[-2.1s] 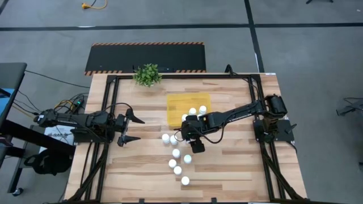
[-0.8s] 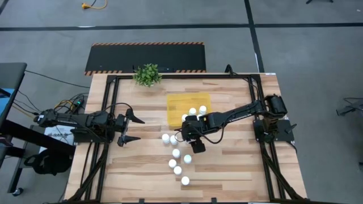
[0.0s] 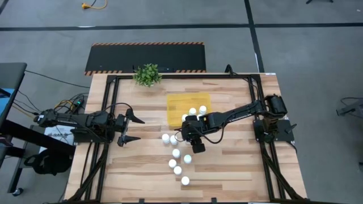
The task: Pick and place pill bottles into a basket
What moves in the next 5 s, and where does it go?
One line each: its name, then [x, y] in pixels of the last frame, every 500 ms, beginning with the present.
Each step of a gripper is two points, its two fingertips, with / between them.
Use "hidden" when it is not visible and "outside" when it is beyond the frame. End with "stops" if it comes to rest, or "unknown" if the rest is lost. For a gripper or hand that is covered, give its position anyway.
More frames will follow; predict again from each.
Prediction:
white pill bottle: [188, 140] [190, 140] [195, 137] [202, 127] [206, 119] stops
robot's right gripper: [188, 141]/[187, 135] [189, 141]/[188, 135] [194, 137]/[193, 131] [203, 126]/[203, 120] [207, 117]/[207, 111] [207, 117]/[207, 111] [207, 116]/[207, 110] [206, 117]/[206, 111] stops

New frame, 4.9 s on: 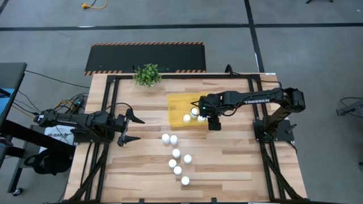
robot's right gripper: [208, 119]/[208, 113] [208, 119]/[208, 113] [208, 119]/[208, 113] [208, 119]/[208, 113] [208, 119]/[208, 113] [209, 119]/[209, 112] [207, 126]/[206, 119] [204, 138]/[204, 131] [201, 152]/[200, 145] [199, 158]/[197, 148] [198, 159]/[196, 149]

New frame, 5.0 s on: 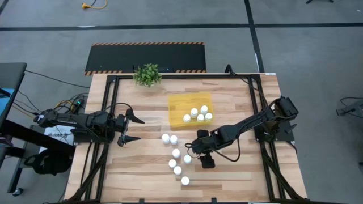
robot's right gripper: [198, 159]/[196, 149] [197, 160]/[195, 151] [196, 158]/[195, 148] [195, 161]/[194, 151] [192, 162]/[190, 153] [189, 163]/[187, 154] stops

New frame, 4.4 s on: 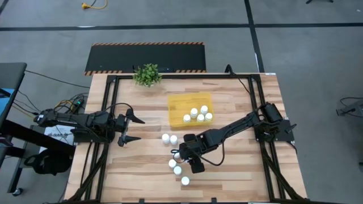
white pill bottle: [188, 159] [188, 159] [188, 159] [189, 158] [190, 154] [187, 139] [182, 121] [178, 118] stops
robot's right gripper: [188, 162]/[186, 155] [188, 162]/[186, 155] [188, 162]/[186, 155] [188, 162]/[187, 156] [191, 157]/[190, 152] [187, 142]/[186, 136] [183, 122]/[182, 116] [179, 120]/[177, 114] stops

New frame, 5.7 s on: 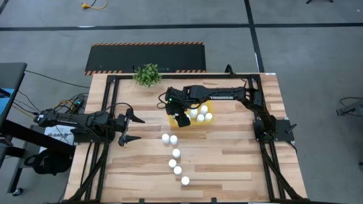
robot's right gripper: [174, 118]/[172, 111] [191, 123]/[189, 115] [209, 156]/[209, 147] [199, 176]/[199, 168] [197, 177]/[194, 169] [195, 175]/[192, 167] [196, 177]/[193, 169] [192, 181]/[189, 172] [191, 183]/[187, 174] stops

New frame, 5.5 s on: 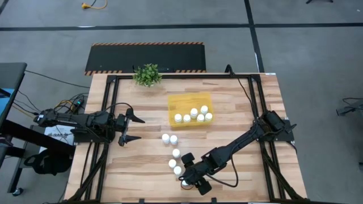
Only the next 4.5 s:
white pill bottle: [185, 181] [186, 181] [185, 183] [185, 184] [184, 185] [186, 179] [189, 170] [192, 162] [188, 128] [190, 105]
robot's right gripper: [189, 183]/[185, 175] [189, 184]/[184, 175] [189, 184]/[185, 176] [187, 188]/[183, 180] [186, 188]/[182, 182] [186, 188]/[182, 182] [191, 185]/[188, 179] [193, 166]/[189, 159] [189, 132]/[186, 125] [189, 106]/[188, 100]

